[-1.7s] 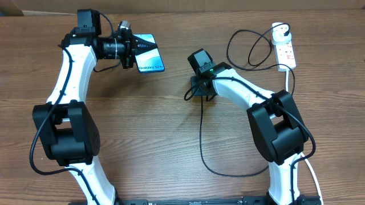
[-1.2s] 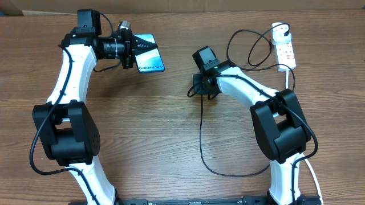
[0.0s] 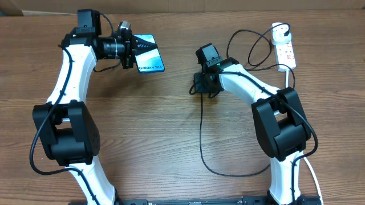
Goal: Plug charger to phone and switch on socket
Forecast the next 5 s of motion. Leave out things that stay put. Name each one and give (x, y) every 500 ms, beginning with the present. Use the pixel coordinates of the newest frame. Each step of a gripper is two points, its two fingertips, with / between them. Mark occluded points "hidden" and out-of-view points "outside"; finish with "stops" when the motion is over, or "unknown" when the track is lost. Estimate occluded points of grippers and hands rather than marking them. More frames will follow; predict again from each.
blue-screen Galaxy phone: (148, 54) (148, 54) (148, 54) (147, 50) (146, 47) (133, 44) (129, 43) stops
black charging cable plug: (202, 91) (201, 89) (194, 86) (176, 97) (167, 105) (167, 105) (171, 107) (170, 107) (171, 106) (171, 106) (176, 111)
robot's left gripper: (156, 48)/(156, 48) (156, 48)/(156, 48) (156, 48)/(156, 48) (157, 41)/(157, 41) (157, 40)/(157, 40) (140, 35)/(140, 35) stops
robot's right gripper: (201, 88)/(202, 88) (202, 90)/(202, 90) (196, 88)/(196, 88) (175, 104)/(175, 104) (178, 101)/(181, 101) (174, 116)/(185, 112) (177, 122)/(184, 117) (174, 117)/(180, 113) (170, 108)/(176, 105) (171, 105)/(173, 104) (177, 108)/(177, 108)

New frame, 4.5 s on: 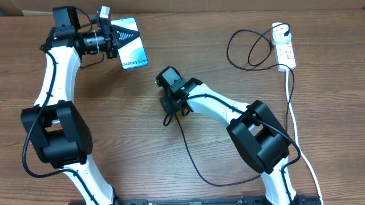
blue-screen Galaxy phone: (129, 44) (129, 44) (129, 44) (140, 45) (143, 44) (143, 40) (143, 36) stops
black charging cable plug: (171, 106) (176, 111) (171, 96) (159, 92) (153, 84) (150, 75) (150, 74) (148, 71) stops
robot's left gripper: (138, 35)/(138, 35) (138, 36)/(138, 35) (138, 35)/(138, 35) (148, 36)/(148, 36) (154, 38)/(154, 37) (153, 31)/(153, 31) stops
robot's right gripper: (171, 105)/(173, 104) (177, 108)/(177, 108) (170, 97)/(170, 97) (160, 97)/(160, 97) (155, 88)/(155, 88) (152, 78)/(152, 78) (151, 77)/(151, 77) (149, 74)/(149, 74) (149, 73)/(149, 73) stops

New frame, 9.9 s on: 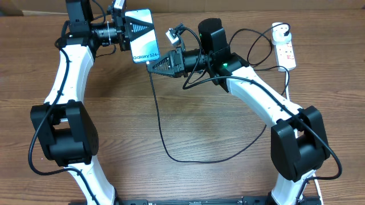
robot's right gripper: (150, 69)/(150, 69) (150, 69)/(150, 69) (150, 69)/(150, 69) (150, 69)/(150, 69) (151, 68)/(151, 68) (151, 66)/(151, 66) (150, 65)/(150, 65) (150, 64)/(150, 64) (149, 63)/(149, 63) (151, 56)/(154, 58) (163, 48)/(167, 51)

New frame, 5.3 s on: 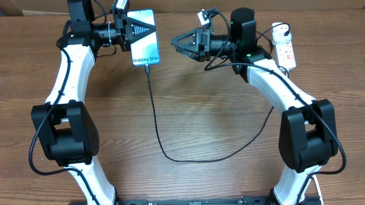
blue-screen Galaxy phone: (144, 38) (150, 50) (156, 61) (156, 67) (155, 71) (155, 72) (157, 78) (157, 81) (159, 82) (160, 82) (165, 82)
black charging cable plug: (147, 69) (155, 79) (159, 89) (157, 94) (156, 96) (157, 97) (159, 101) (159, 103) (161, 104) (162, 105) (166, 105)
robot's left gripper: (155, 30)/(155, 30) (159, 43)/(159, 43) (161, 59)/(161, 59) (161, 62)/(161, 62) (161, 66)/(161, 66) (159, 67)/(159, 67) (162, 75)/(162, 75) (159, 76)/(161, 75) (158, 79)/(162, 77) (154, 80)/(161, 77) (152, 81)/(159, 78)
robot's right gripper: (175, 44)/(179, 49) (188, 65)/(199, 73) (200, 59)/(219, 63) (203, 61)/(222, 64) (201, 65)/(221, 67) stops

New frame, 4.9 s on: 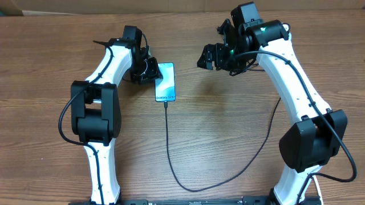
robot's left gripper: (152, 80)/(160, 78) (140, 72)/(150, 69) (122, 34)/(136, 31) (115, 30)/(129, 26) (102, 32)/(123, 26) (73, 34)/(109, 22) stops
robot's right gripper: (200, 65)/(222, 67) (200, 65)/(222, 67) (217, 59)/(240, 62) (247, 51)/(270, 59) (255, 52)/(279, 60) (272, 49)/(298, 59) (288, 45)/(314, 56) (293, 41)/(318, 53) (300, 37)/(323, 51) (301, 38)/(322, 52) (294, 42)/(313, 56)

